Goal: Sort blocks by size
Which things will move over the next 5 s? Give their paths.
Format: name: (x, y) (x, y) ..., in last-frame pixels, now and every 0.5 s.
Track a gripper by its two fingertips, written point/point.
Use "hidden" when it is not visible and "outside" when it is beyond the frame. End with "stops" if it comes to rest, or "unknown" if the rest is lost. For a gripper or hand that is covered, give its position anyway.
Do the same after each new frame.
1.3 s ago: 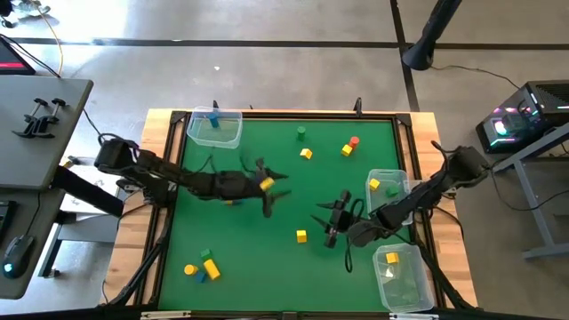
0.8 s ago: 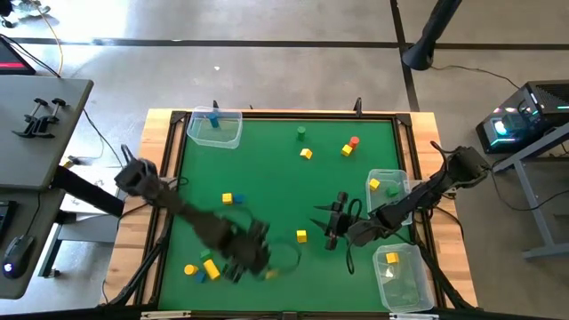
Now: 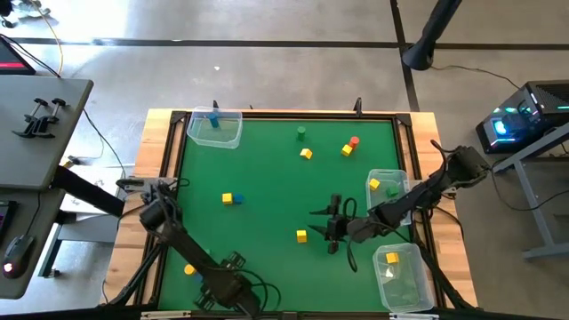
yellow cylinder: hidden hidden hidden hidden (212, 268) hidden hidden hidden hidden (223, 114) (223, 116)
robot's left gripper: (220, 272)/(211, 283) (226, 271)/(216, 281) (222, 269)/(212, 278) (219, 267)/(209, 276) (216, 266)/(209, 272) (224, 263)/(220, 267) (253, 221)/(252, 227) (227, 124)/(231, 127) (223, 111)/(227, 112) (225, 116)/(230, 118) (224, 116)/(232, 119)

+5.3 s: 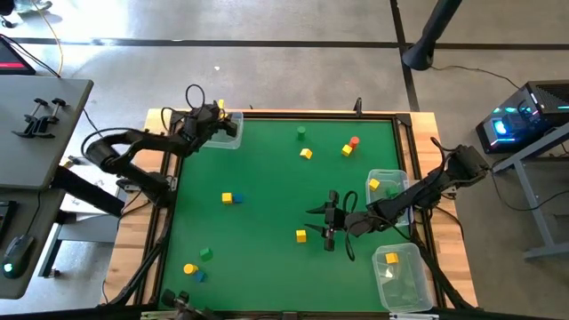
robot's left gripper: (222, 110)/(232, 114) (235, 116)/(243, 124) (256, 163)/(259, 170) (254, 210)/(254, 216) (237, 224)/(238, 227) (213, 205)/(217, 211) (217, 194)/(225, 205) (214, 217)/(221, 228) (195, 254)/(205, 263) (198, 254)/(207, 264) (209, 248)/(215, 256)
robot's right gripper: (305, 224)/(306, 213) (305, 224)/(306, 213) (303, 216)/(306, 205) stops

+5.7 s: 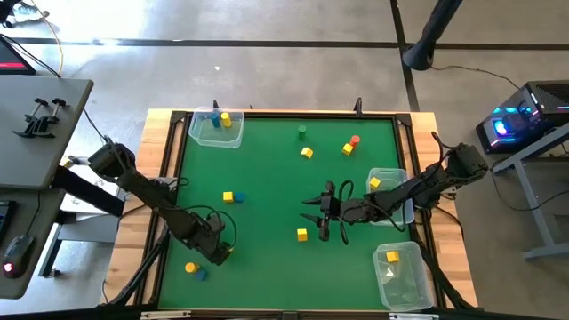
robot's left gripper: (210, 245)/(217, 250) (216, 239)/(224, 243) (216, 238)/(223, 243) (242, 233)/(245, 236) (290, 216)/(290, 221) (296, 221)/(295, 227) (298, 222)/(297, 227) (299, 220)/(298, 226) (300, 217)/(299, 224) (298, 216)/(297, 224) (294, 206)/(295, 215)
robot's right gripper: (301, 214)/(302, 203) (301, 214)/(303, 204) (301, 214)/(303, 204) (302, 222)/(303, 211) (301, 228)/(299, 218) (298, 229)/(294, 220) (297, 231)/(292, 222) (292, 230)/(289, 224) (293, 227)/(290, 220) (309, 228)/(307, 222) (374, 268)/(373, 261)

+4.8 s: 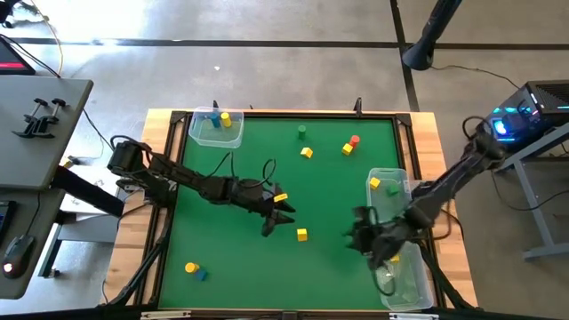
robot's left gripper: (296, 212)/(295, 220) (294, 205)/(295, 214) (294, 205)/(294, 214) (294, 205)/(294, 214) (294, 203)/(295, 212) (292, 205)/(293, 214) (282, 194)/(284, 202) (284, 176)/(287, 184) (286, 160)/(286, 169) (286, 161)/(286, 169) (288, 168)/(289, 177)
robot's right gripper: (347, 246)/(345, 238) (396, 278)/(398, 271) (393, 270)/(396, 262) (399, 260)/(402, 252) (365, 239)/(365, 229) (323, 193)/(325, 184) (313, 169)/(317, 157) (311, 155)/(317, 145) (306, 150)/(312, 140) (294, 133)/(300, 123) (299, 136)/(305, 127)

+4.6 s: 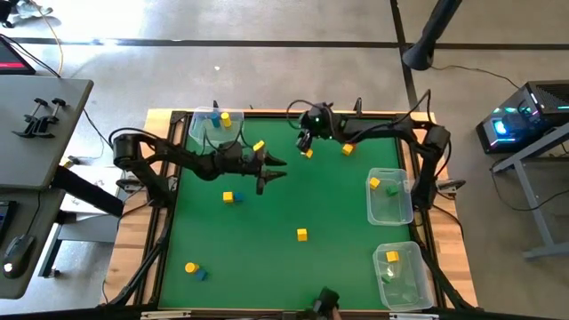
green cylinder: (301, 132) (301, 132) (301, 132) (297, 147) (292, 164) (288, 172) (285, 181) stops
robot's left gripper: (287, 166)/(287, 174) (288, 166)/(289, 175) (287, 162)/(288, 170) (287, 162)/(289, 170) (277, 158)/(280, 167) (267, 157)/(271, 166) (268, 160)/(272, 168) (271, 170)/(273, 179) (280, 171)/(282, 182) (285, 177)/(288, 191) (285, 175)/(288, 187)
robot's right gripper: (296, 133)/(302, 123) (298, 136)/(303, 127) (297, 137)/(300, 130) (295, 137)/(298, 132) (287, 177)/(287, 171) (285, 188)/(284, 182) (284, 192)/(282, 179) (300, 181)/(299, 165) (316, 180)/(318, 165) stops

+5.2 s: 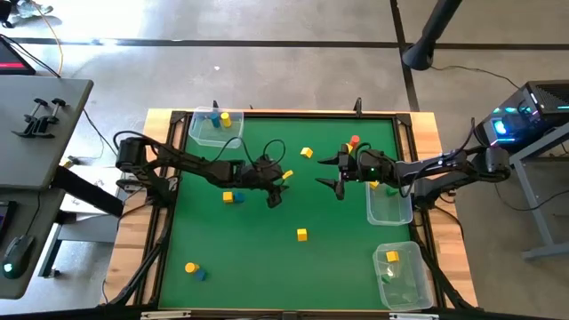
green cylinder: (284, 184) hidden hidden hidden hidden hidden hidden hidden hidden hidden (235, 120)
robot's left gripper: (285, 176)/(288, 186) (285, 177)/(287, 186) (287, 179)/(289, 186) (285, 169)/(287, 173) (238, 120)/(242, 123) (234, 116)/(237, 118) (234, 117)/(240, 120) (234, 109)/(242, 114) (266, 134)/(271, 143) (277, 146)/(283, 154) (278, 146)/(284, 154)
robot's right gripper: (316, 179)/(318, 164) (316, 180)/(318, 164) (316, 180)/(318, 164) (316, 180)/(318, 164) (316, 180)/(318, 164) (316, 180)/(318, 164) (316, 179)/(319, 163) (316, 179)/(319, 163) (318, 161)/(324, 149) (337, 164)/(345, 153) (337, 161)/(346, 151)

